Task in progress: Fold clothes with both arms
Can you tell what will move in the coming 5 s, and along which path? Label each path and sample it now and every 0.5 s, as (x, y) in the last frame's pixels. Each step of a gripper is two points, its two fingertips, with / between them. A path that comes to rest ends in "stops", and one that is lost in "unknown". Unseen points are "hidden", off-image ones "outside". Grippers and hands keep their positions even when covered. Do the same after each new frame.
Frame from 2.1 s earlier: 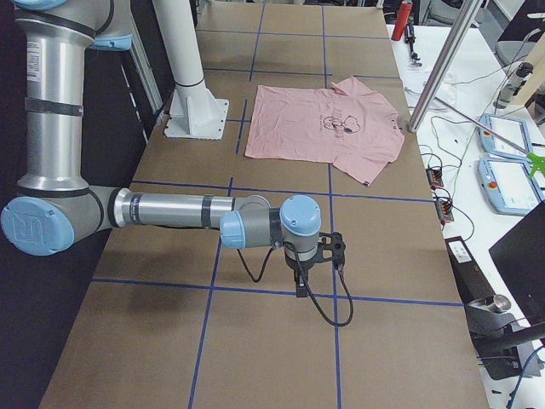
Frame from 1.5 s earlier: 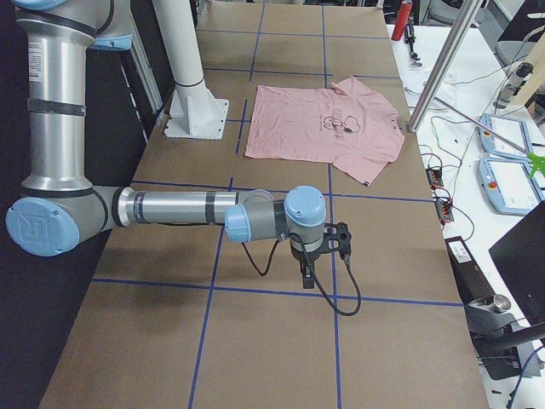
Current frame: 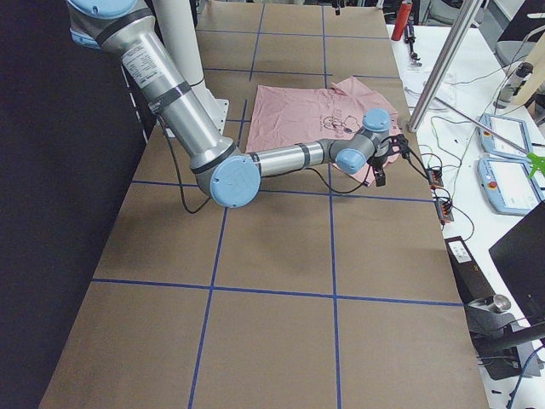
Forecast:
robot's left gripper: (343, 11)/(339, 18) (345, 13)/(341, 20) (345, 13)/(341, 19) (345, 13)/(341, 19) (345, 13)/(341, 20) (345, 13)/(341, 19) (344, 13)/(341, 19) (345, 13)/(341, 19) (345, 17)/(342, 23) (340, 46)/(341, 54) (348, 66)/(351, 74)
robot's right gripper: (373, 166)/(378, 185) (364, 168)/(369, 185) (363, 172)/(369, 187) (364, 176)/(368, 188) (367, 180)/(367, 182) (369, 162)/(369, 163) (362, 137)/(362, 137) (364, 129)/(364, 129) (361, 120)/(365, 130) (348, 108)/(351, 124) (336, 113)/(336, 129)

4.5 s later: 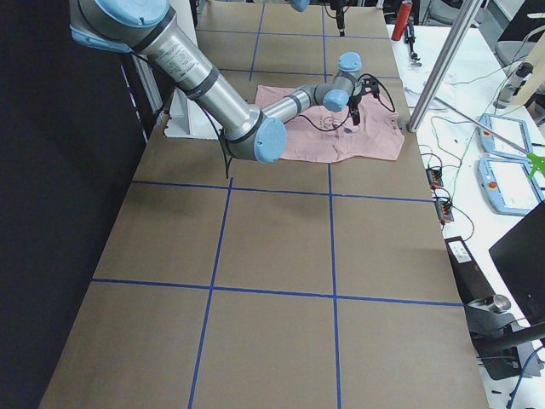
robot's left gripper: (340, 45)/(341, 52) (347, 65)/(350, 73) (351, 72)/(353, 81) (351, 76)/(353, 84) (353, 80)/(353, 83) (354, 81)/(354, 81) (360, 81)/(360, 81) (361, 97)/(361, 97) (358, 106)/(358, 106) (350, 101)/(353, 106) (325, 82)/(328, 89)
robot's right gripper: (349, 108)/(352, 124) (337, 112)/(337, 128) (329, 116)/(328, 133) (325, 117)/(323, 134) (324, 117)/(322, 134) (324, 117)/(322, 134) (323, 119)/(321, 136) (322, 122)/(320, 139) (322, 124)/(320, 141) (319, 125)/(317, 142) (294, 127)/(290, 143)

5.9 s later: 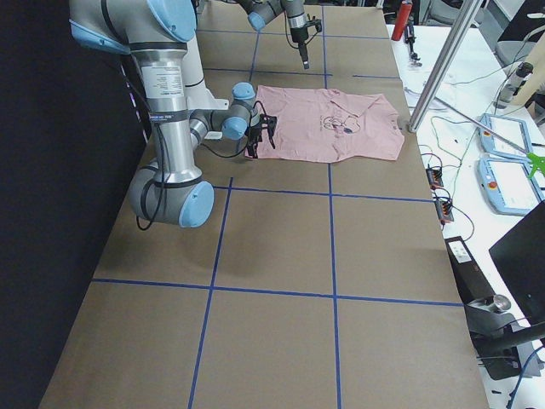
robot's left gripper: (305, 65)/(306, 71) (305, 65)/(306, 72) (305, 65)/(306, 72) (304, 65)/(306, 72) (304, 66)/(305, 73) (299, 69)/(301, 76) (273, 81)/(279, 89) (262, 85)/(268, 94) (260, 84)/(266, 94) (260, 87)/(264, 94) (261, 90)/(262, 92)
robot's right gripper: (260, 144)/(256, 159) (255, 145)/(251, 161) (252, 146)/(248, 161) (251, 150)/(248, 160) (250, 154)/(250, 155) (250, 150)/(250, 151) stops

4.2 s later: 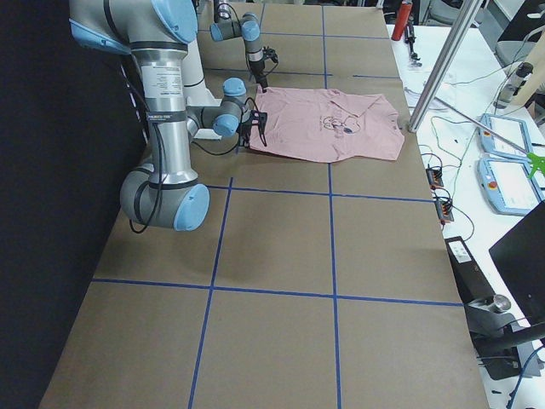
pink T-shirt: (324, 124) (324, 124) (322, 124) (318, 124) (312, 124) (305, 124) (300, 124) (307, 124) (312, 123) (314, 123) (317, 122)
robot's left gripper: (259, 85)/(265, 94) (260, 89)/(263, 93) (261, 91)/(261, 91) (258, 86)/(258, 86) (238, 78)/(238, 79) (223, 68)/(223, 68) (243, 65)/(243, 65) (276, 65)/(276, 65) (312, 74)/(313, 74) (324, 79)/(325, 79) (329, 78)/(329, 78)
robot's right gripper: (248, 147)/(248, 148) (248, 148)/(248, 148) (248, 149)/(248, 149) (244, 147)/(244, 147) (226, 140)/(226, 141) (218, 134)/(218, 135) (250, 128)/(250, 128) (293, 126)/(293, 127) (322, 128)/(322, 128) (343, 133)/(343, 133) (350, 143)/(350, 144)

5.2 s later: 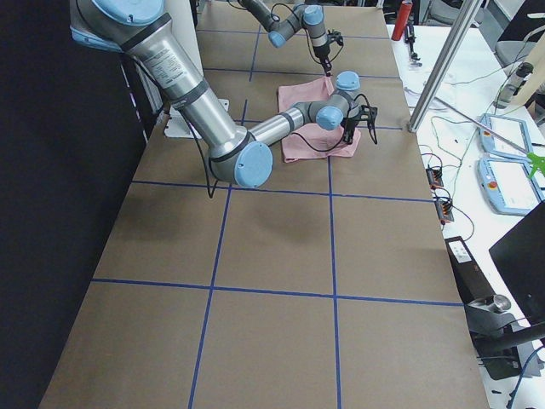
robot's right gripper: (351, 144)/(351, 144) (350, 144)/(350, 144) (352, 146)/(352, 146) (353, 145)/(353, 146) (352, 143)/(352, 144) (352, 140)/(350, 148) (345, 130)/(341, 148) (318, 133)/(313, 150) (305, 140)/(299, 156) (298, 145)/(292, 161) (295, 151)/(292, 162)

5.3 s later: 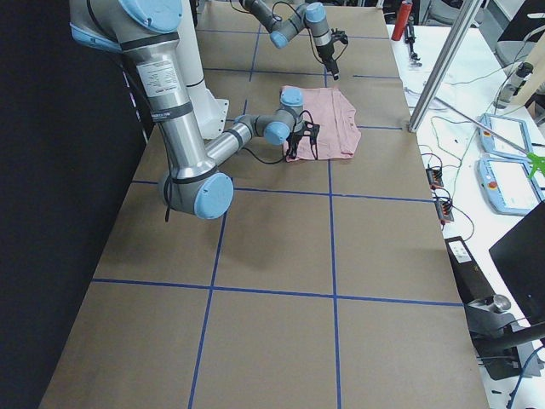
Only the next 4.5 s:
pink T-shirt: (319, 124) (311, 127) (302, 130) (284, 135) (265, 141) stops
robot's left gripper: (329, 74)/(336, 82) (329, 75)/(335, 83) (328, 76)/(334, 84) (323, 80)/(329, 87) (317, 83)/(323, 90) (285, 85)/(292, 93) (259, 96)/(268, 105) (260, 99)/(268, 108) (261, 100)/(268, 107) (264, 102)/(266, 105)
robot's right gripper: (295, 154)/(293, 158) (287, 156)/(287, 156) (258, 151)/(258, 151) (220, 152)/(220, 152) (212, 151)/(209, 157) (229, 138)/(223, 153) (242, 128)/(235, 144) (244, 128)/(237, 144) stops

